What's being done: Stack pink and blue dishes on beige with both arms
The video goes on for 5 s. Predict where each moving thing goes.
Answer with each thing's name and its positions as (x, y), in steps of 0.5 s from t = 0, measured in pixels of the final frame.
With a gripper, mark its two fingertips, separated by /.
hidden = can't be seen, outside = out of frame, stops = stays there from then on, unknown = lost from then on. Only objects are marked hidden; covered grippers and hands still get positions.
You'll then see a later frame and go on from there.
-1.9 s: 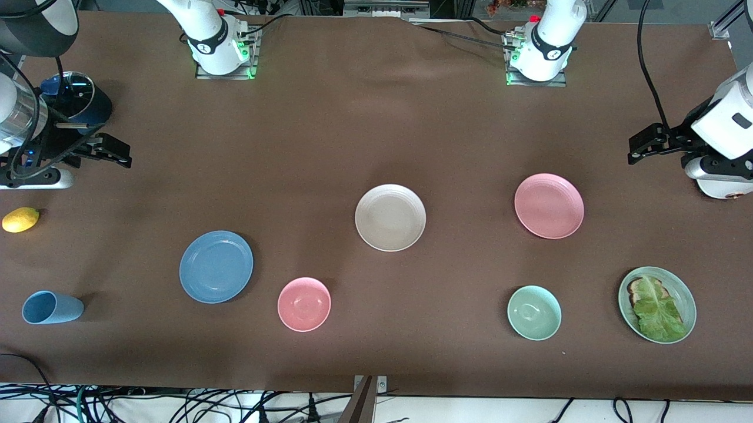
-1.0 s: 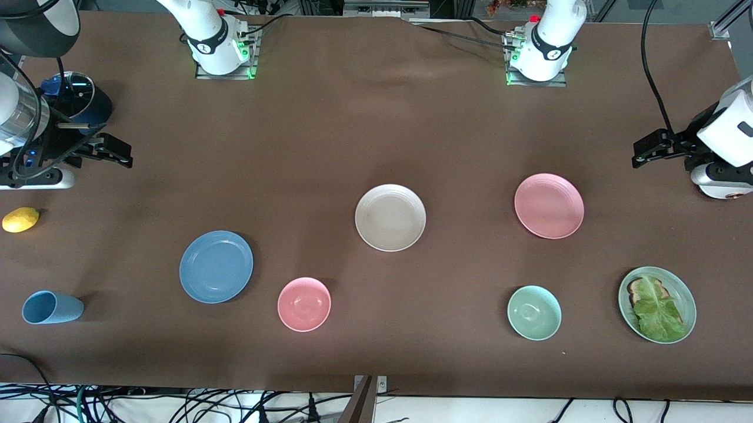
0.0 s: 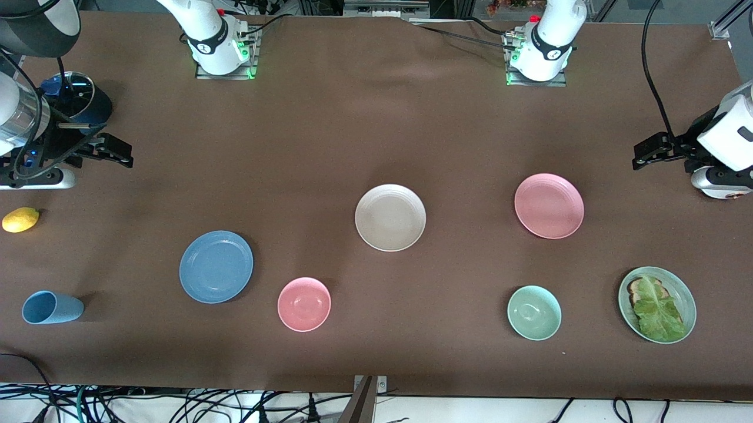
robot's left gripper: (635, 165)/(683, 167) (637, 165)/(685, 167) (637, 165)/(685, 167) (637, 165)/(685, 167) (637, 165)/(685, 167) (637, 165)/(685, 167) (636, 166)/(684, 168) (616, 185)/(659, 187) (596, 198)/(636, 200) (599, 201)/(636, 201) (577, 214)/(610, 214)
robot's right gripper: (82, 164)/(129, 163) (83, 164)/(129, 163) (82, 164)/(129, 163) (83, 164)/(129, 164) (83, 165)/(129, 165) (83, 165)/(129, 165) (83, 165)/(129, 165) (82, 166)/(128, 166) (79, 172)/(125, 172) (74, 177)/(121, 177) (64, 188)/(110, 189)

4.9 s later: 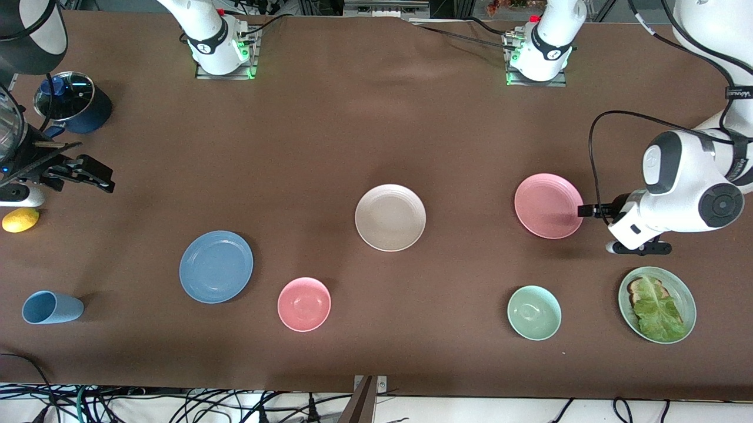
pink plate: (549, 206) (549, 206) (549, 206) (547, 208) (547, 211) (531, 216) (483, 216) (433, 215) (400, 217) (395, 219) (393, 218)
blue plate: (216, 267) (216, 267) (216, 267) (216, 267) (216, 267) (217, 267) (218, 267) (219, 264) (221, 260) (245, 252) (292, 236)
robot's left gripper: (580, 213)/(614, 213) (567, 211)/(598, 212) (570, 209)/(592, 210) (576, 211)/(578, 211) (581, 209)/(583, 210) (574, 213)/(576, 213) (527, 212)/(529, 212) (463, 202)/(465, 201) (429, 210)/(431, 210) (421, 216)/(436, 214) (444, 222)/(477, 216)
robot's right gripper: (63, 187)/(110, 189) (68, 196)/(113, 198) (112, 235)/(151, 236) (156, 258)/(190, 258) (171, 263)/(203, 262) (168, 263)/(197, 262) (178, 262)/(195, 261) (185, 262)/(188, 261) (187, 265)/(189, 265) (178, 252)/(179, 252) (209, 237)/(211, 237)

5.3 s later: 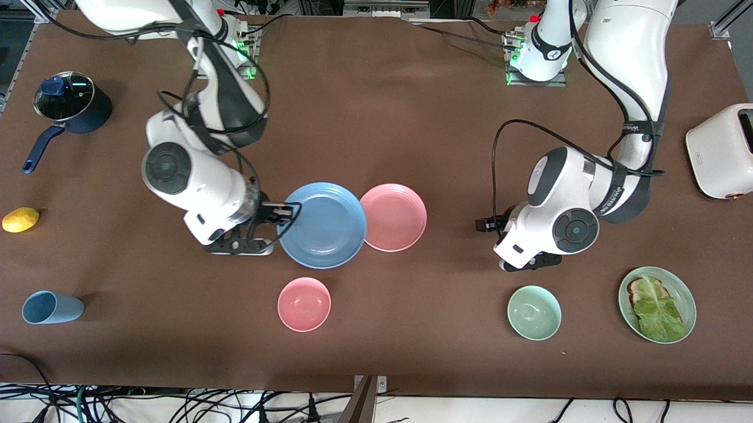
blue plate: (322, 226) (377, 215) (393, 209) (393, 212) stops
robot's left gripper: (483, 222)/(518, 217) (551, 219)/(586, 219) (600, 201)/(637, 204) (615, 189)/(656, 194) (626, 162)/(672, 169) (632, 139)/(681, 145) (652, 141)/(702, 145) (648, 147)/(698, 152) stops
robot's right gripper: (279, 222)/(280, 222) (345, 205)/(347, 205) (358, 199)/(359, 200) (360, 201)/(361, 201) (358, 205)/(359, 206) (351, 205)/(367, 208) (319, 216)/(351, 224) (224, 226)/(261, 234) (122, 190)/(167, 192) (83, 167)/(130, 167) (66, 159)/(113, 159)

